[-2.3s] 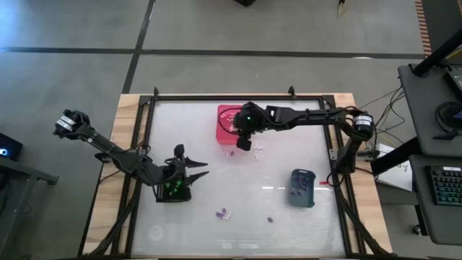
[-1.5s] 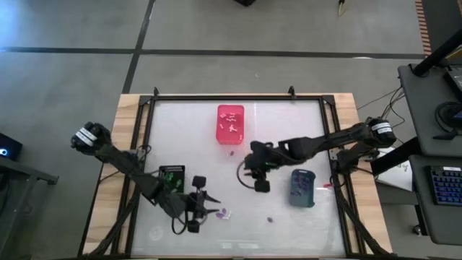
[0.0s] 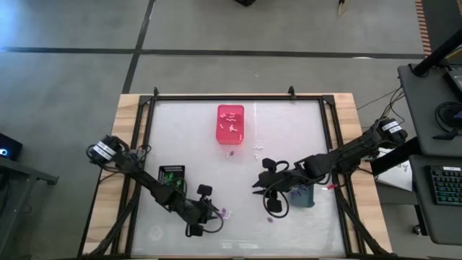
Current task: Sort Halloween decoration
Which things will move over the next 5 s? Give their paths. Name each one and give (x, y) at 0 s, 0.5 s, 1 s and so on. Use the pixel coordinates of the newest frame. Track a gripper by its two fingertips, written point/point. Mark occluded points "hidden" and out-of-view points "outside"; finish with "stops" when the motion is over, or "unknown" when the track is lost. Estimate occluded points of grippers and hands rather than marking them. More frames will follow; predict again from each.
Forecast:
small purple decoration: (219, 214) (219, 214) (219, 214) (222, 208) (228, 194) (229, 186) stops
robot's left gripper: (218, 211)/(217, 217) (220, 212)/(219, 217) (219, 214)/(219, 214) (219, 209)/(219, 209) (227, 194)/(227, 194) (228, 189)/(228, 189) (228, 184)/(228, 184) stops
robot's right gripper: (253, 192)/(253, 188) (253, 192)/(253, 188) (253, 192)/(253, 188) (250, 192)/(250, 187) (234, 196)/(234, 191) (231, 191)/(231, 182) (230, 188)/(230, 180) (230, 186)/(230, 181) stops

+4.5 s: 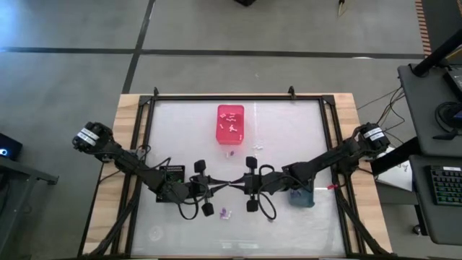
small purple decoration: (230, 183) (227, 186) (214, 197) hidden hidden hidden hidden hidden hidden (217, 206) (222, 202)
robot's left gripper: (229, 183)/(229, 183) (228, 181)/(228, 182) (228, 181)/(228, 182) (214, 202)/(214, 203) (211, 212)/(210, 219) (209, 210)/(209, 217) (211, 208)/(210, 214) (212, 211)/(212, 217) (211, 213)/(211, 214) (214, 206)/(214, 206) (220, 201)/(220, 201)
robot's right gripper: (229, 183)/(229, 183) (230, 183)/(230, 183) (230, 183)/(230, 183) (239, 183)/(239, 183) (239, 183)/(239, 183) (239, 185)/(239, 185) (238, 185)/(238, 185) (239, 185)/(239, 185) (239, 185)/(239, 185) (235, 190)/(235, 190) (228, 197)/(227, 192)

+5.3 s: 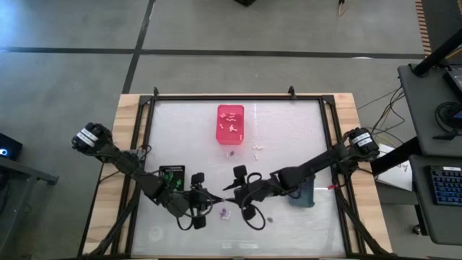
robot's left gripper: (222, 200)/(222, 200) (225, 195)/(225, 195) (225, 195)/(225, 195) (222, 192)/(222, 193) (219, 190)/(220, 192) (217, 191)/(217, 192) (213, 190)/(213, 192) (209, 187)/(209, 189) stops
robot's right gripper: (226, 198)/(224, 190) (226, 197)/(224, 191) (225, 194)/(225, 194) (251, 185)/(251, 184) (293, 183)/(293, 181) (295, 185)/(297, 180) (280, 189)/(280, 184) (282, 191)/(282, 185) stops

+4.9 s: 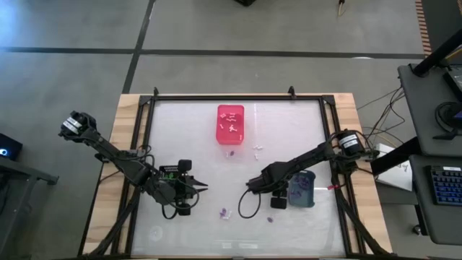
robot's left gripper: (208, 186)/(208, 188) (208, 186)/(208, 188) (208, 186)/(208, 188) (208, 187)/(208, 188) (210, 187)/(210, 189) (210, 186)/(210, 188) (210, 181)/(211, 182) (210, 177)/(210, 179) (200, 156)/(201, 158) (203, 150)/(203, 152) (203, 150)/(203, 151)
robot's right gripper: (282, 191)/(282, 187) (279, 189)/(279, 189) (283, 186)/(283, 186) (306, 183)/(306, 183) (305, 183)/(306, 180) (281, 171)/(283, 165) (263, 150)/(267, 146) (256, 152)/(260, 149) (253, 156)/(257, 151) stops

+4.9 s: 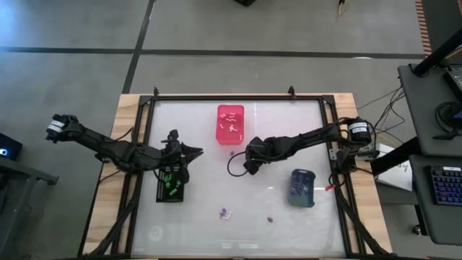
robot's left gripper: (203, 150)/(203, 151) (203, 150)/(203, 151) (203, 150)/(204, 152) (206, 153)/(207, 154) (207, 154)/(207, 156) (208, 155)/(209, 156) (210, 156)/(210, 157) (217, 167)/(217, 168) (227, 172)/(227, 174) (232, 165)/(233, 167) (230, 156)/(233, 160)
robot's right gripper: (254, 157)/(258, 154) (256, 157)/(257, 156) (253, 152)/(253, 152) (236, 132)/(236, 132) (232, 128)/(232, 128) (231, 129)/(232, 124) (237, 144)/(238, 140) (249, 164)/(250, 160) (253, 176)/(254, 172) stops

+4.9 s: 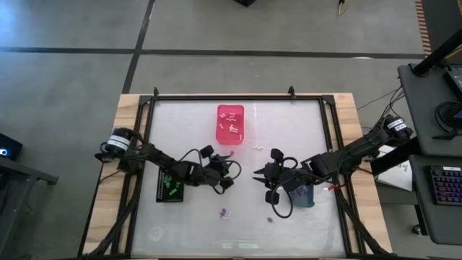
small purple decoration: (232, 153) (232, 153) (232, 153) (232, 153) (232, 153) (233, 152) (242, 158) (250, 163) (259, 168) (264, 172) (267, 174)
robot's left gripper: (231, 157)/(233, 161) (229, 153)/(232, 157) (230, 151)/(233, 155) (231, 150)/(234, 154) (231, 150)/(234, 153) (234, 151)/(234, 152) (237, 152)/(237, 152) (249, 158)/(249, 158) (258, 166)/(258, 166) (263, 170)/(263, 170) (266, 172)/(266, 172)
robot's right gripper: (254, 177)/(254, 173) (254, 177)/(254, 173) (254, 177)/(255, 174) (255, 177)/(255, 173) (255, 177)/(255, 173) (255, 177)/(256, 173) (256, 177)/(256, 173) (268, 181)/(268, 178) (282, 184)/(282, 180) (288, 189)/(287, 185) (293, 197)/(291, 193)

